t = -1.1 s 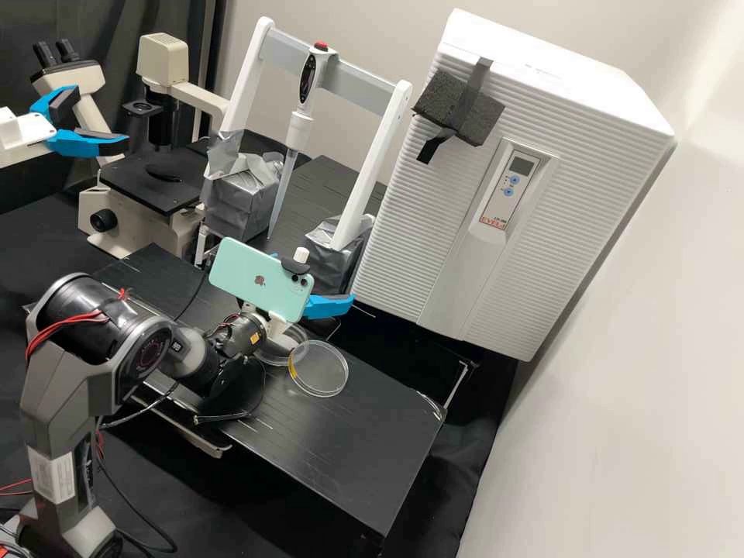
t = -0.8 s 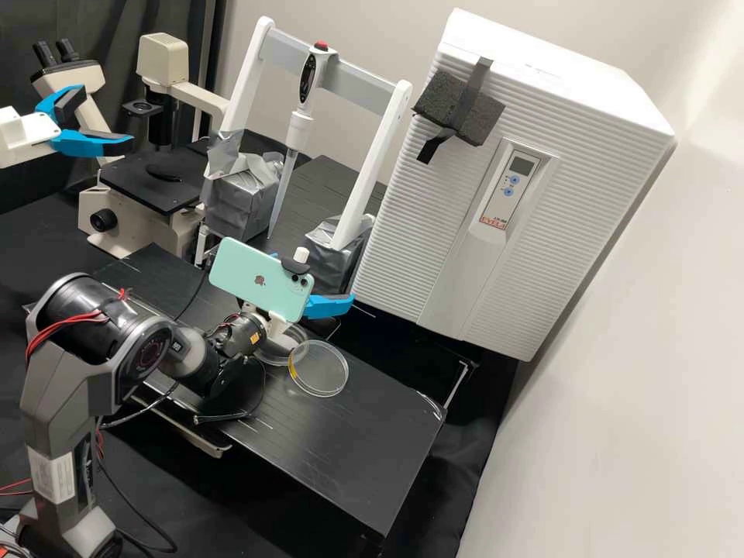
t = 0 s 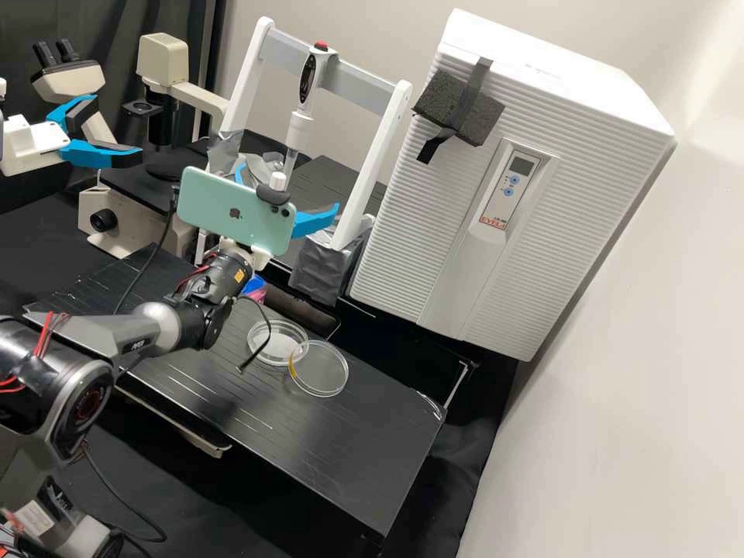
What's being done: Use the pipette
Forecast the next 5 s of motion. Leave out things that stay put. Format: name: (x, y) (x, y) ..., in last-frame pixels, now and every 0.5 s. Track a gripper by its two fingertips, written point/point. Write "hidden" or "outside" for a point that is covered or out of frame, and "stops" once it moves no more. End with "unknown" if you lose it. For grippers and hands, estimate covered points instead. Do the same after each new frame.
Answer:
robot's right gripper: (335, 207)/(244, 166) (347, 160)/(258, 118) (318, 128)/(292, 117) (328, 126)/(302, 115) (330, 123)/(304, 111) (330, 123)/(304, 112) (324, 123)/(298, 112) (321, 124)/(295, 113) (315, 122)/(289, 110) (315, 121)/(289, 110) (322, 110)/(295, 97)

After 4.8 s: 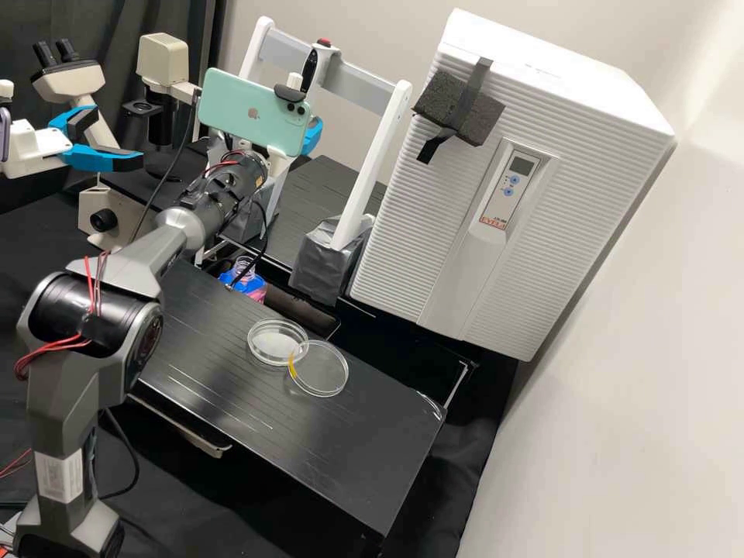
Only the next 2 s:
white electronic pipette: (300, 121) (301, 111) (296, 112) (288, 121) (279, 130)
robot's left gripper: (126, 157)/(84, 114) (125, 156)/(84, 114) (125, 156)/(84, 114) (141, 189)/(104, 141) (154, 240)/(121, 186)
robot's right gripper: (320, 117)/(293, 105) (325, 105)/(297, 91) (317, 115)/(291, 99) (309, 125)/(283, 110) (302, 126)/(276, 111)

